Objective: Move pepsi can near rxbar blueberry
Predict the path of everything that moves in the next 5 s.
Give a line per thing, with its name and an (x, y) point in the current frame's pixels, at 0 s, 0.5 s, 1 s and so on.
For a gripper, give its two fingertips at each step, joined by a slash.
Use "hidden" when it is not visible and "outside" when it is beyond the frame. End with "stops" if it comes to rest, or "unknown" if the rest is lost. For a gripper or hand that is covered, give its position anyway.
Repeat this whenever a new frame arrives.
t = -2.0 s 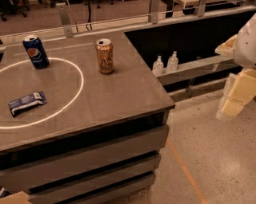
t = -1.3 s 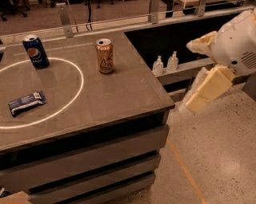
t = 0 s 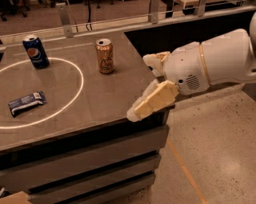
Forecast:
robot gripper: (130, 117)/(144, 58) (117, 112)/(135, 56) (100, 104)/(120, 54) (84, 97)/(103, 51) (69, 90)/(84, 47) (51, 88)/(72, 49) (46, 87)/(68, 49) (40, 83)/(63, 46) (32, 75)/(56, 41) (25, 74)/(49, 41) (20, 72)/(45, 41)

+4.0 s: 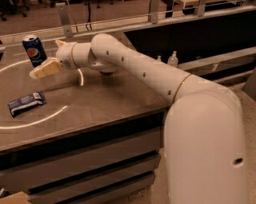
blue Pepsi can: (36, 52) (36, 52) (36, 52) (36, 52) (36, 52) (31, 54) (29, 51) (28, 50) (29, 56) (29, 62) (30, 69)
robot gripper: (32, 75)/(56, 41) (25, 74)/(49, 41) (20, 72)/(45, 41) (17, 69)/(42, 40) (16, 65)/(39, 39) (19, 59)/(34, 43) (18, 54)/(31, 41) (17, 53)/(30, 40) (18, 60)/(31, 45) (19, 67)/(32, 51) (20, 74)/(33, 57)

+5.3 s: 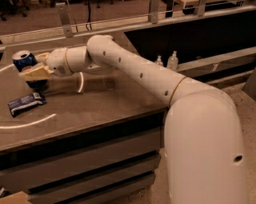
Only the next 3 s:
blue Pepsi can: (30, 70) (28, 71) (27, 73) (27, 75) stops
robot gripper: (20, 75)/(33, 58) (18, 76)/(31, 59) (18, 78)/(30, 60) (18, 82)/(29, 61) (18, 86)/(29, 61) (24, 93)/(39, 55) (30, 96)/(49, 53)

